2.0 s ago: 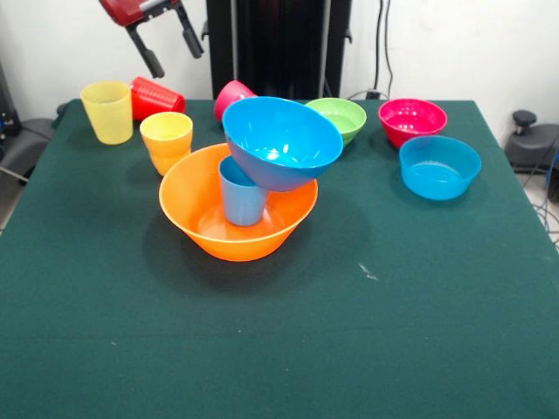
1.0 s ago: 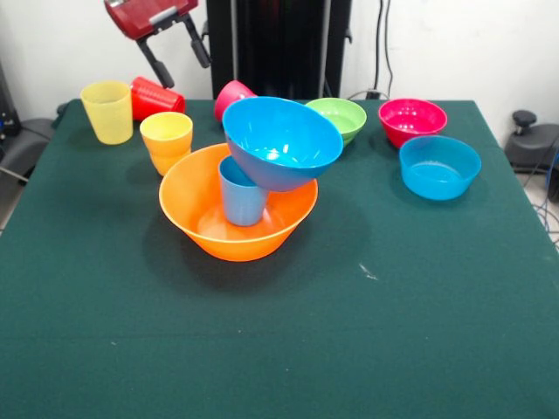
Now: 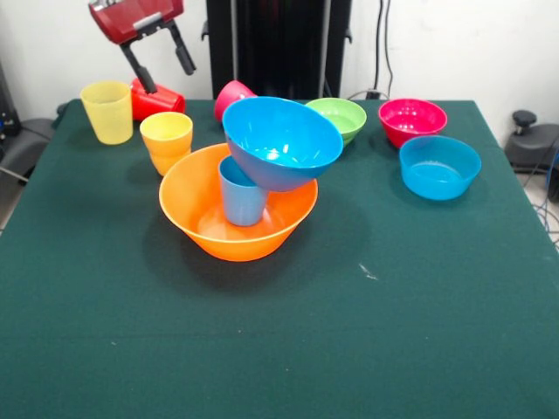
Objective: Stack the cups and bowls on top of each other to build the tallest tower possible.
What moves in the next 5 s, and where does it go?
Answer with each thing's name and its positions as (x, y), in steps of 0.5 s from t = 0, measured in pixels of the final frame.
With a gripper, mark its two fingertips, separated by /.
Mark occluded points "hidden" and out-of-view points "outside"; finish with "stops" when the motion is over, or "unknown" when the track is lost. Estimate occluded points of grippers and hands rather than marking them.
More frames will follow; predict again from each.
gripper: (191, 74)/(163, 88) (176, 76)/(147, 89) (163, 88)/(134, 101) (158, 107)/(130, 119) (165, 111)/(139, 123) (165, 110)/(138, 122) (166, 108)/(140, 120) (166, 111)/(140, 123) (172, 122)/(147, 134) (181, 131)/(157, 143) (183, 131)/(160, 144)

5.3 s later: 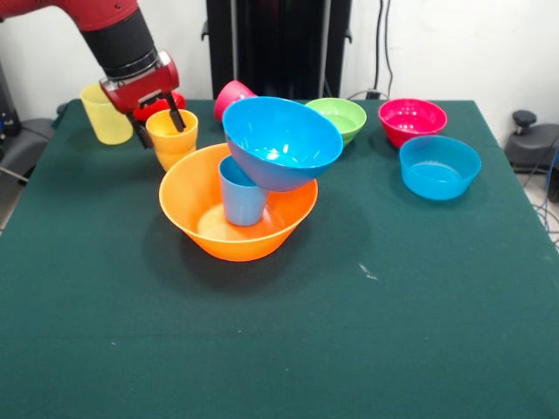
orange-yellow plastic cup: (173, 141) (173, 141) (179, 139) (188, 136) (187, 136) (175, 133) (153, 124) (139, 104) (131, 78) (123, 58) (119, 45)
gripper: (183, 131)/(160, 144) (187, 136)/(163, 149) (192, 143)/(169, 156) (179, 150)/(179, 150) (178, 150)/(178, 150) (168, 148)/(168, 148) (140, 138)/(140, 138) (126, 119)/(126, 119) (119, 89)/(119, 89) (109, 69)/(109, 69) (105, 55)/(105, 55)

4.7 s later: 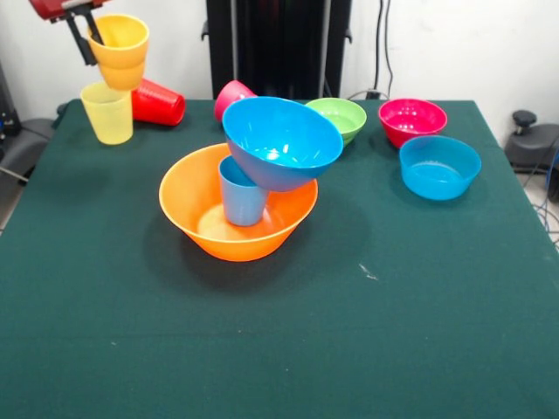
orange-yellow plastic cup: (119, 51) (120, 41) (121, 37) (126, 27) (127, 17) (135, 16) (153, 23) (155, 28) (156, 35) (162, 39) (165, 42)
gripper: (105, 62)/(105, 62) (105, 51)/(105, 51) (105, 46)/(105, 46) (111, 36)/(111, 36) (110, 23)/(110, 23) (119, 21)/(119, 21) (136, 25)/(136, 25) (136, 28)/(136, 28) (137, 39)/(137, 39) (142, 44)/(142, 44) (145, 48)/(145, 48)

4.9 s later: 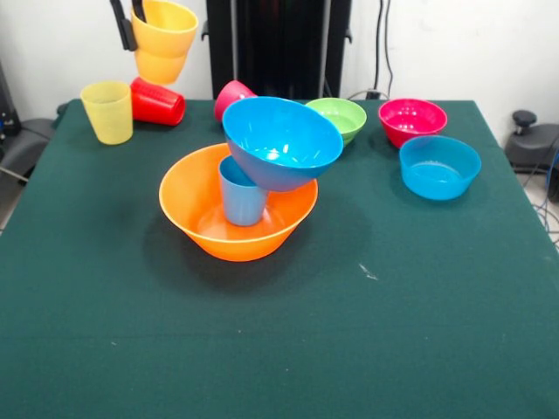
orange-yellow plastic cup: (163, 41) (170, 45) (174, 44) (177, 33) (188, 19) (208, 9) (225, 8) (234, 10) (259, 14) (267, 17) (263, 25)
gripper: (145, 48)/(145, 48) (149, 53)/(149, 53) (156, 52)/(156, 52) (158, 37)/(158, 37) (167, 19)/(167, 19) (189, 9)/(189, 9) (207, 8)/(207, 8) (214, 9)/(214, 9) (237, 14)/(237, 14) (249, 17)/(249, 17) (244, 27)/(244, 27)

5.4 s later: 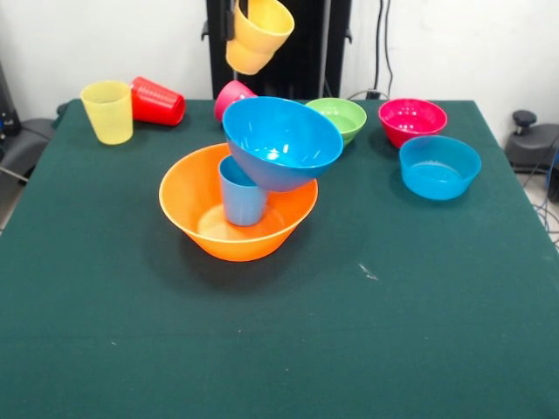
orange-yellow plastic cup: (259, 33) (259, 45) (264, 46) (273, 53) (286, 60) (292, 65) (294, 67) (295, 67) (304, 77) (310, 84) (305, 85)
gripper: (240, 39)/(240, 39) (241, 52)/(241, 52) (245, 53)/(245, 53) (249, 58)/(249, 58) (265, 66)/(265, 66) (271, 72)/(271, 72) (273, 73)/(273, 73) (274, 73)/(274, 73) (284, 84)/(284, 84) (290, 92)/(290, 92) (285, 93)/(285, 93)

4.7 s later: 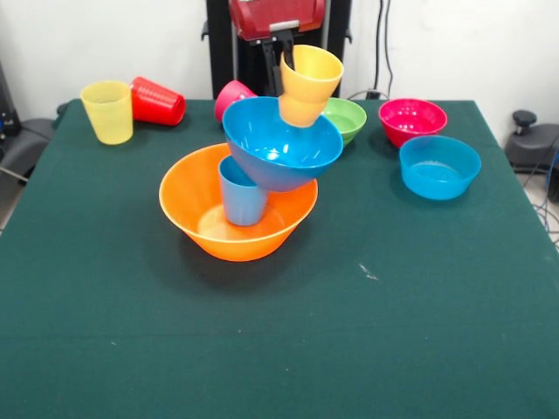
orange-yellow plastic cup: (309, 85) (302, 86) (291, 82) (282, 87) (274, 91) (265, 94) (260, 95) (259, 96) (257, 98) (262, 104) (263, 106)
gripper: (289, 92)/(289, 92) (283, 93)/(283, 93) (271, 88)/(271, 88) (262, 92)/(262, 92) (254, 96)/(254, 96) (244, 98)/(244, 98) (240, 99)/(240, 99) (239, 100)/(239, 100) (234, 102)/(234, 102) (242, 111)/(242, 111) (245, 112)/(245, 112)

